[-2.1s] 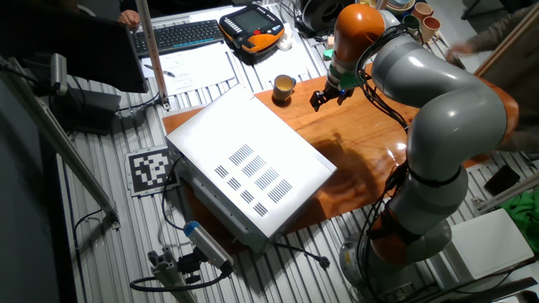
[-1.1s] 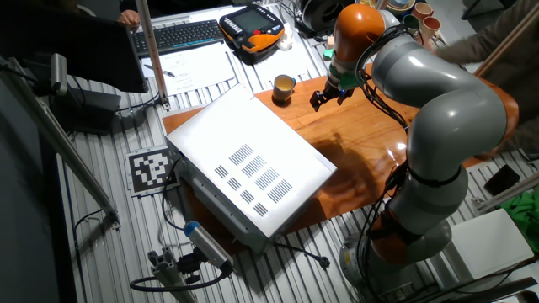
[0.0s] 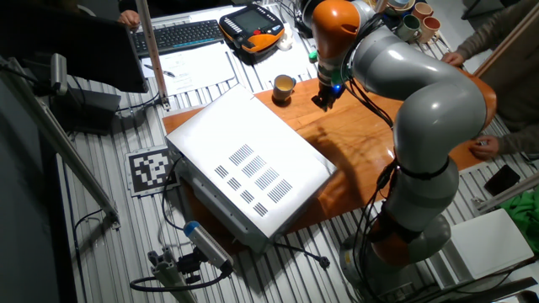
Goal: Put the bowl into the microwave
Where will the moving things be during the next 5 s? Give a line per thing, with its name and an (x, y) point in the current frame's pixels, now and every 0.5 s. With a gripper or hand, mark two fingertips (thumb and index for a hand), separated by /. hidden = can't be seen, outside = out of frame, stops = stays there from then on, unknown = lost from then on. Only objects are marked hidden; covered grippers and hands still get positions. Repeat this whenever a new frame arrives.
human hand (brown sleeve) on the right: (477, 140)/(470, 148) (477, 140)/(470, 148) outside (472, 142)/(463, 151) (473, 144)/(465, 152) (474, 146)/(467, 153) (495, 146)/(490, 157) (506, 176)/(504, 186) (515, 199)/(515, 210) outside outside
gripper: (324, 109)/(328, 107) (326, 108)/(326, 108) (326, 108)/(326, 108) (326, 108)/(326, 108) (326, 108)/(326, 108) (326, 108)/(326, 108) (326, 108)/(326, 108) (324, 108)/(324, 108) (307, 100)/(307, 100) (292, 102)/(292, 102) (282, 103)/(284, 104)

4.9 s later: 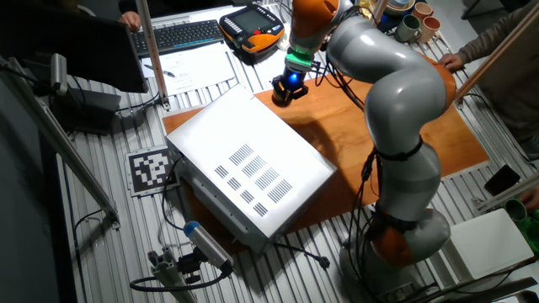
middle human hand (brown sleeve): (451, 70)/(438, 65) (452, 67)/(441, 64) (455, 64)/(445, 63) (457, 61)/(449, 62) stops
gripper: (283, 103)/(285, 104) (284, 104)/(285, 104) (284, 104)/(284, 104) (280, 101)/(284, 104) (270, 100)/(276, 105) (265, 102)/(271, 107) (262, 105)/(268, 110) (261, 108)/(267, 112) (262, 109)/(266, 112) (263, 108)/(267, 111) (265, 105)/(269, 108)

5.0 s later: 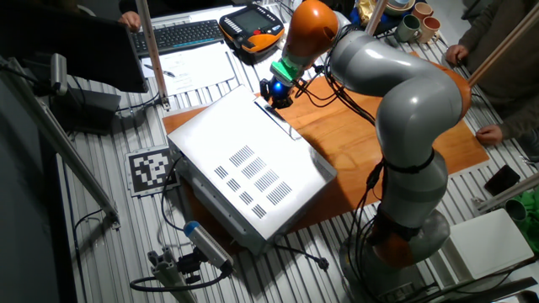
gripper: (265, 106)/(268, 109) (269, 100)/(274, 103) (268, 95)/(280, 104) (271, 94)/(284, 103) (276, 98)/(280, 100) (278, 99)/(278, 99) (279, 100)/(279, 100) (285, 100)/(285, 100) (279, 104)/(279, 104) (273, 108)/(273, 108) (270, 110)/(270, 110)

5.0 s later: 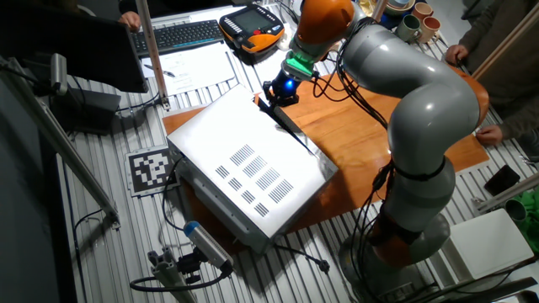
silver microwave door: (298, 140) (301, 138) (312, 137) (320, 136) (323, 136) (324, 136) (324, 136) (325, 136) (327, 137) (339, 141) (350, 144)
gripper: (270, 110)/(270, 110) (271, 108)/(271, 108) (280, 101)/(280, 101) (294, 101)/(294, 101) (304, 102)/(304, 102) (311, 106)/(311, 106) (310, 106)/(310, 106) (310, 107)/(310, 107) (311, 106)/(311, 106) (324, 108)/(324, 108) (334, 109)/(334, 109)

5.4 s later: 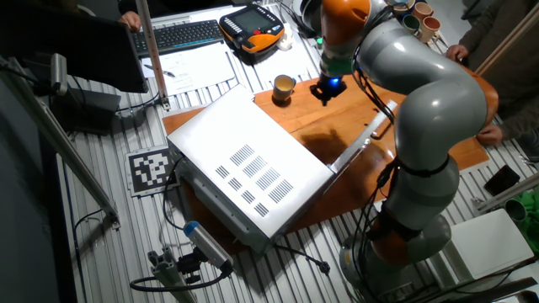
gripper: (323, 104)/(323, 104) (305, 104)/(305, 104) (303, 104)/(303, 104) (303, 104)/(303, 104) (303, 104)/(304, 104) (303, 93)/(305, 95) (296, 86)/(298, 87) (297, 87)/(297, 87) (297, 86)/(297, 86) (295, 84)/(298, 87) (296, 75)/(301, 80)

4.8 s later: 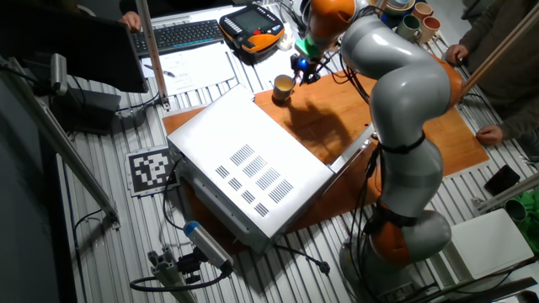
gray cup with yellow interior: (284, 88) (284, 88) (284, 88) (285, 90) (286, 95) (288, 100) stops
human hand (black sleeve) on the left: (139, 22)/(136, 29) (139, 22)/(136, 29) (186, 39)/(188, 42) (249, 65)/(261, 60) (236, 62)/(249, 56) (223, 60)/(237, 53) (208, 44)/(217, 41) (190, 19)/(191, 25) (183, 9)/(181, 19) stops
gripper: (295, 78)/(300, 83) (296, 73)/(301, 79) (296, 73)/(300, 78) (296, 73)/(301, 78) (295, 72)/(303, 79) (295, 72)/(304, 80) (306, 81)/(314, 89) (302, 88)/(311, 95) (301, 89)/(310, 96) (300, 90)/(308, 97) (297, 93)/(306, 100)

